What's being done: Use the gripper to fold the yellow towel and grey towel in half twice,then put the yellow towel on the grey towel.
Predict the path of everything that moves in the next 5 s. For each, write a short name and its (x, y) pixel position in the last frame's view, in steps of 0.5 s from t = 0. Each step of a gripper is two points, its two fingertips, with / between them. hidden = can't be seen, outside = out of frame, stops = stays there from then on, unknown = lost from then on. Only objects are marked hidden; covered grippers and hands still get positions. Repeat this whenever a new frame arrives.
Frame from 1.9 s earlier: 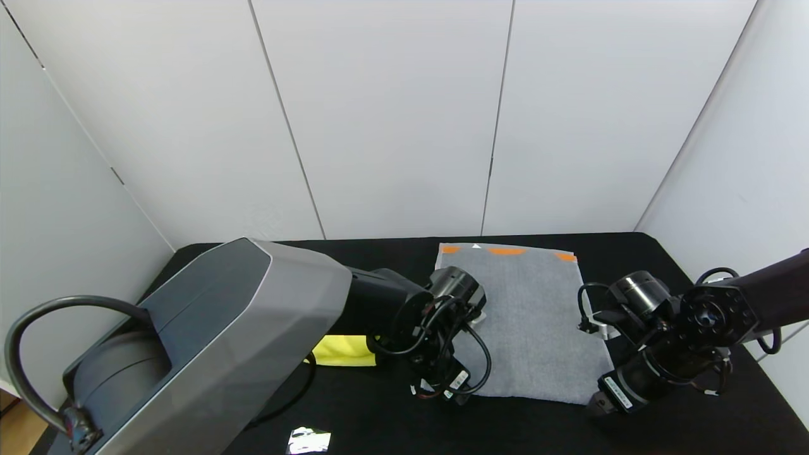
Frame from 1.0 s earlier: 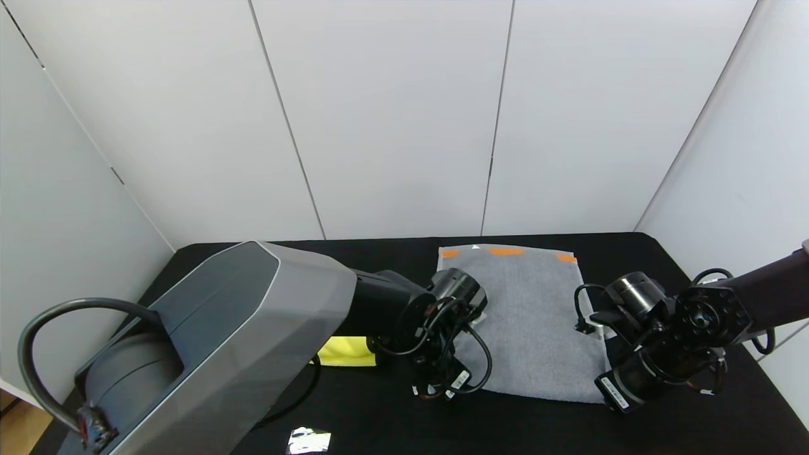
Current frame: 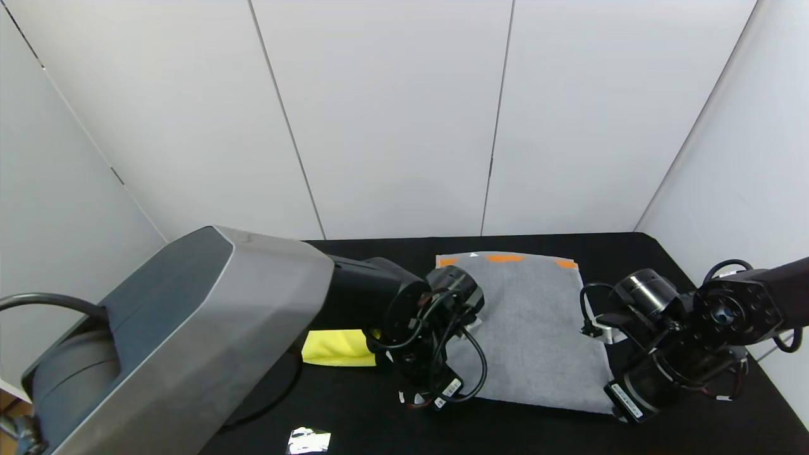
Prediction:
grey towel with orange stripes: (520, 332) (521, 346) (518, 335) (516, 318) (515, 312) stops
robot's left gripper: (425, 384)/(427, 387) (413, 403)/(415, 407) (425, 361)/(428, 364) (435, 320)/(439, 322) (440, 309)/(443, 311) (446, 298)/(449, 300) (443, 296)/(445, 297) (430, 290)/(453, 301) (421, 286)/(457, 303) (410, 288)/(452, 310) (403, 286)/(448, 310)
robot's right gripper: (622, 415)/(625, 413) (634, 437)/(637, 435) (624, 391)/(627, 389) (606, 324)/(610, 323) (600, 305)/(604, 305) (594, 310)/(597, 310) (586, 301)/(589, 301) (573, 301)/(596, 302) (567, 298)/(605, 298) (567, 316)/(613, 320) (563, 324)/(615, 334)

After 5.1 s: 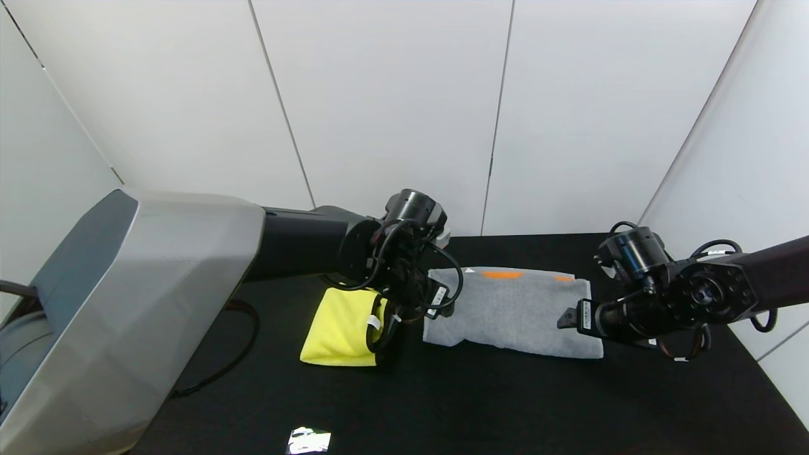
grey towel with orange stripes: (513, 311) (513, 311) (513, 311) (513, 311) (513, 311) (527, 311) (513, 311) (495, 311) (487, 311) stops
robot's left gripper: (401, 286)/(447, 310) (397, 286)/(444, 310) (396, 289)/(443, 313) (395, 288)/(442, 312) (395, 288)/(442, 312) (389, 284)/(436, 308) (370, 280)/(418, 304) (346, 283)/(397, 306) (333, 289)/(384, 313) (332, 289)/(384, 313) (350, 290)/(401, 311)
robot's right gripper: (563, 327)/(615, 341) (562, 335)/(615, 353) (564, 340)/(603, 354) (581, 345)/(584, 346) (594, 336)/(598, 337) (613, 321)/(616, 321) (565, 306)/(569, 306) (514, 304)/(517, 303) (479, 323)/(482, 323) (456, 335)/(486, 329) (438, 324)/(483, 317)

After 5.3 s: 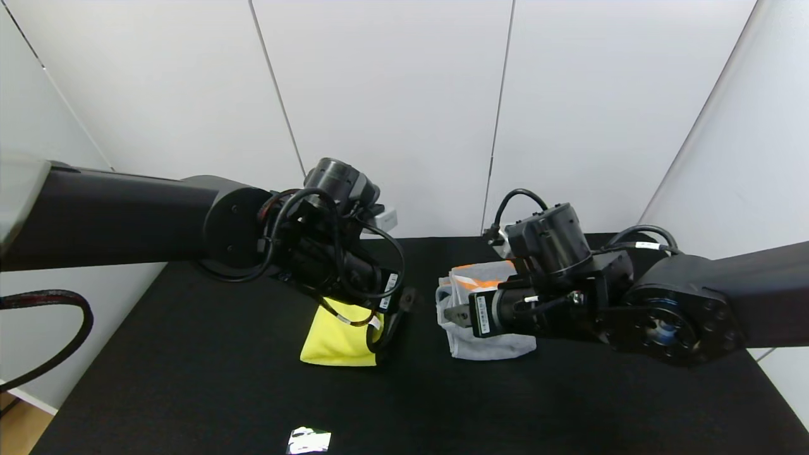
grey towel with orange stripes: (487, 312) (487, 312) (487, 312) (487, 312) (487, 312) (487, 312) (487, 312) (486, 312) (485, 312) (484, 308) (480, 294)
robot's left gripper: (370, 295)/(423, 309) (404, 317)/(460, 321) (423, 325)/(476, 321) (429, 326)/(480, 317) (434, 330)/(482, 322) (442, 328)/(489, 318) (443, 328)/(489, 318) (453, 326)/(477, 321) (462, 324)/(467, 323) (464, 313)/(469, 313) (465, 286)/(470, 286)
robot's right gripper: (451, 313)/(500, 306) (488, 295)/(539, 293) (523, 290)/(574, 289) (536, 290)/(587, 290) (540, 290)/(591, 291) (541, 291)/(592, 291) (542, 293)/(593, 293) (542, 294)/(593, 294) (542, 295)/(593, 296) (543, 298)/(595, 298) (546, 300)/(597, 300)

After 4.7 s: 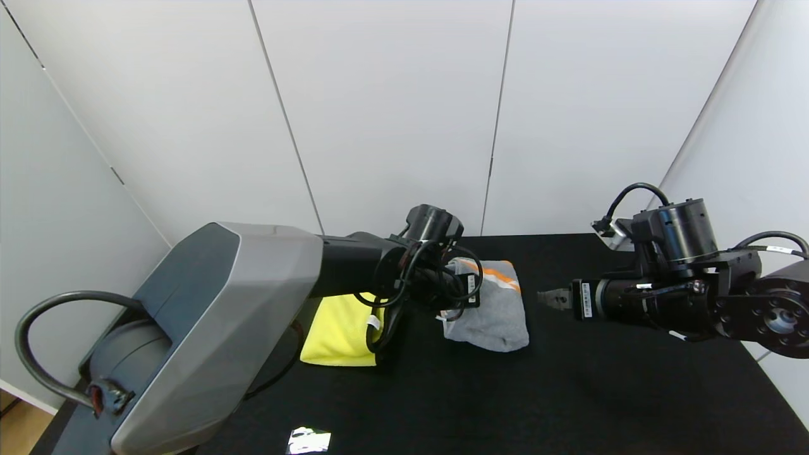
grey towel with orange stripes: (483, 305) (477, 283) (470, 259) (454, 238) (424, 230) (401, 241) (382, 260) (362, 279) (353, 304) (349, 322) (347, 324)
robot's left gripper: (465, 301)/(470, 300) (464, 272)/(469, 272) (462, 242)/(467, 243) (452, 214)/(458, 216) (421, 208)/(426, 211) (372, 211)/(376, 214) (349, 236)/(353, 239) (344, 259)/(348, 262) (335, 302)/(339, 304) (320, 320)/(324, 321) (317, 328)/(327, 330)
robot's right gripper: (544, 299)/(596, 299) (548, 303)/(600, 302) (546, 304)/(597, 304) (547, 312)/(598, 311) (548, 315)/(599, 314) (546, 322)/(597, 320) (544, 322)/(595, 321) (543, 324)/(593, 321) (542, 324)/(593, 322) (537, 326)/(587, 323) (535, 327)/(586, 323)

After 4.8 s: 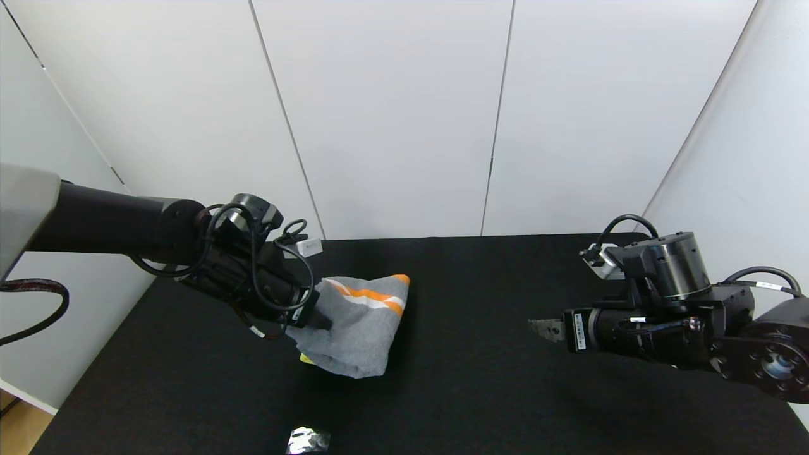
robot's left gripper: (321, 326)/(325, 327) (307, 325)/(331, 328) (269, 314)/(309, 324) (265, 292)/(311, 306) (298, 294)/(346, 313) (321, 306)/(370, 323) (324, 319)/(373, 337) (319, 306)/(370, 323) (288, 280)/(347, 298) (199, 273)/(275, 296) (52, 320)/(142, 360)
robot's right gripper: (535, 327)/(586, 323) (535, 328)/(586, 324) (536, 327)/(586, 324) (535, 327)/(586, 323) (536, 326)/(587, 323) (539, 324)/(590, 320) (537, 323)/(587, 320) (541, 323)/(593, 320) (561, 306)/(619, 303) (625, 309)/(690, 304) (748, 349)/outside

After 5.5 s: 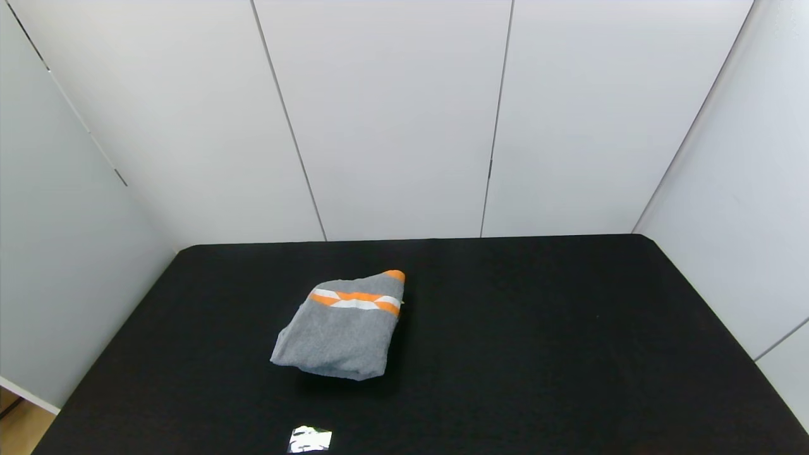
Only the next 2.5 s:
robot's right gripper: outside (731, 277)/outside outside outside outside outside

